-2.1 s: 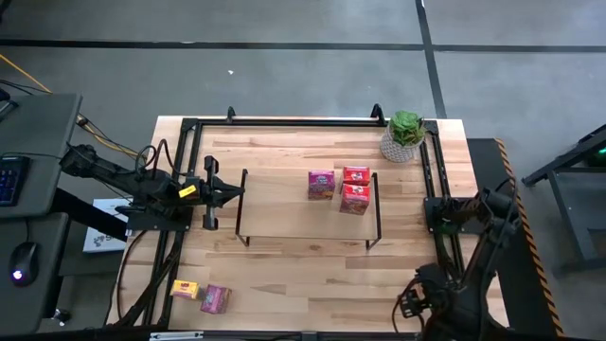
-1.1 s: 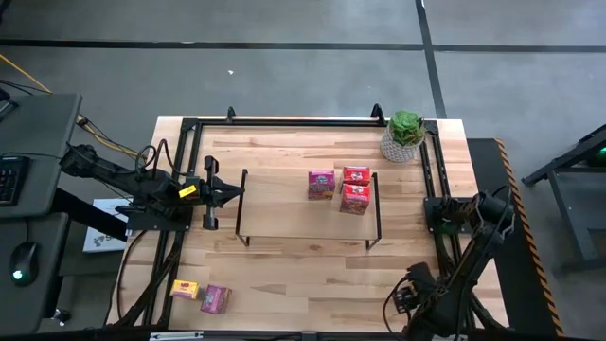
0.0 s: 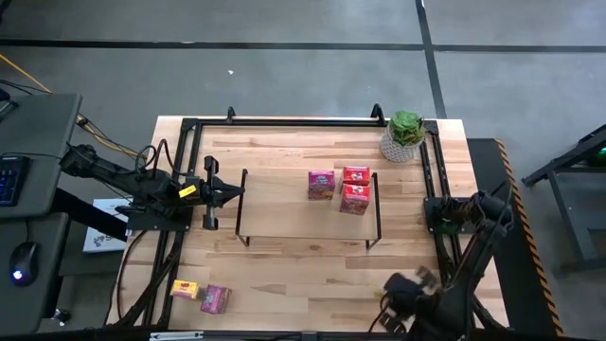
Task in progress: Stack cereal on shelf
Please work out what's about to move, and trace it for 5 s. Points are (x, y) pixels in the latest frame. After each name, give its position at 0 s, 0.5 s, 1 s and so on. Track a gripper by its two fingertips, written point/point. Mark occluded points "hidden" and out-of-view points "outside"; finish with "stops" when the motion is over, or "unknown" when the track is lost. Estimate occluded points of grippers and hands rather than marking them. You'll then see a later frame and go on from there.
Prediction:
yellow cereal box: (427, 282) (309, 275) (288, 216) (288, 212) (288, 208) (291, 207) (293, 206) (293, 207) (292, 208) (288, 207) (283, 206)
robot's right gripper: (395, 295)/(399, 291) (318, 282)/(319, 272) (294, 223)/(295, 214) (291, 216)/(292, 207) (290, 213)/(292, 202) (282, 213)/(284, 196) (288, 211)/(289, 193) (314, 214)/(314, 213) (313, 205)/(313, 205) (306, 208)/(306, 208) (300, 206)/(300, 206)

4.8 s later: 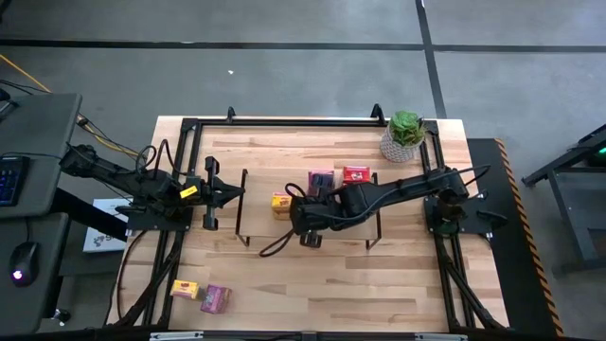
yellow cereal box: (285, 206) (281, 206) (282, 206) (282, 206) (282, 206) (282, 204) (282, 202) (283, 195) (284, 190) (284, 187) (283, 185)
robot's left gripper: (245, 191)/(245, 191) (245, 191)/(245, 191) (246, 198)/(246, 198) (265, 231)/(265, 231) (278, 223)/(278, 223) (284, 219)/(284, 219) (286, 210)/(286, 210) (289, 206)/(289, 206) (288, 203)/(288, 203) (286, 200)/(286, 200) (286, 198)/(286, 198)
robot's right gripper: (302, 207)/(302, 207) (302, 206)/(302, 206) (311, 224)/(311, 224) (310, 218)/(310, 218) (318, 196)/(318, 196) (321, 196)/(321, 196) stops

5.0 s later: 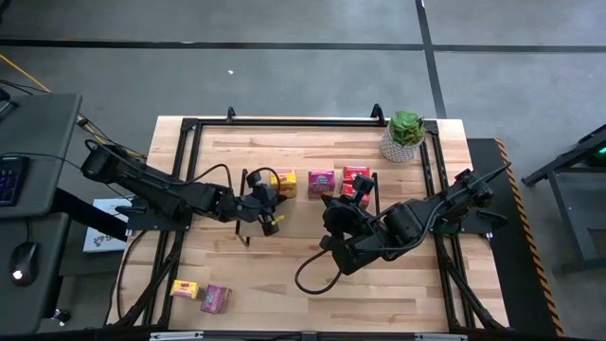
robot's left gripper: (286, 198)/(286, 198) (284, 198)/(284, 198) (266, 211)/(266, 211) (243, 197)/(243, 197) (243, 202)/(243, 202) (243, 200)/(243, 200) (245, 202)/(245, 202) (245, 202)/(245, 202) (247, 206)/(247, 210) (256, 210)/(254, 233) (239, 234)/(246, 254)
robot's right gripper: (323, 196)/(323, 196) (323, 196)/(323, 196) (327, 201)/(327, 201) (350, 221)/(350, 221) (387, 205)/(387, 205) (378, 204)/(378, 204) (359, 230)/(359, 230) (371, 225)/(371, 225) (387, 216)/(387, 216) stops

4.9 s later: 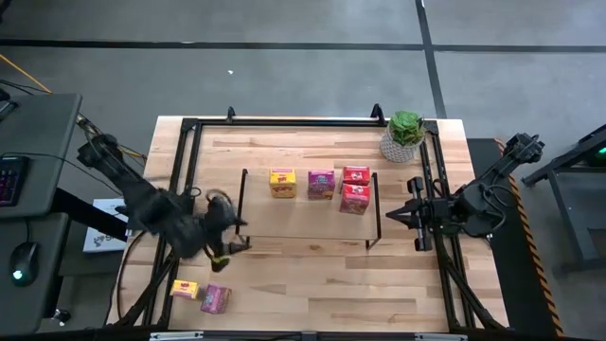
purple cereal box: (216, 299) (216, 299) (216, 299) (216, 299) (216, 299) (217, 299) (244, 296) (278, 264) (311, 224) (323, 213) (320, 209)
robot's left gripper: (249, 223)/(252, 245) (215, 266)/(230, 280) (205, 274)/(222, 285) (207, 282)/(223, 292) (207, 282)/(224, 292) (214, 282)/(223, 288) (235, 279)/(241, 289) (285, 230)/(288, 244) (309, 204)/(307, 217) (323, 207)/(320, 220) (315, 202)/(312, 215)

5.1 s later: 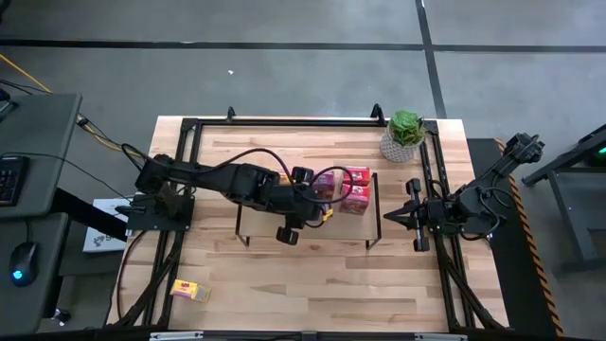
robot's left gripper: (315, 202)/(312, 215) (315, 200)/(313, 213) (315, 199)/(312, 213) (319, 198)/(315, 216) (327, 194)/(324, 212) (323, 199)/(320, 217) (287, 207)/(287, 212) (260, 212)/(260, 213) (254, 207)/(254, 207) stops
robot's right gripper: (384, 217)/(384, 217) (384, 217)/(384, 217) (384, 217)/(384, 217) (384, 217)/(384, 217) (384, 217)/(384, 217) (384, 217)/(384, 217) (384, 222)/(384, 222) (361, 218)/(361, 218) (342, 215)/(342, 215) (349, 213)/(349, 213) (345, 206)/(345, 206)

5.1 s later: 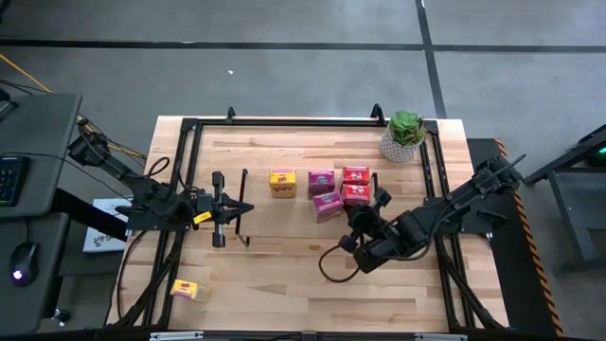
robot's right gripper: (343, 206)/(343, 206) (338, 207)/(338, 207) (338, 234)/(338, 234) (317, 234)/(317, 234) (315, 215)/(315, 215) (310, 217)/(310, 217) (337, 238)/(337, 238) (358, 212)/(358, 212) (357, 207)/(357, 207) (353, 221)/(353, 221) (362, 146)/(362, 146)

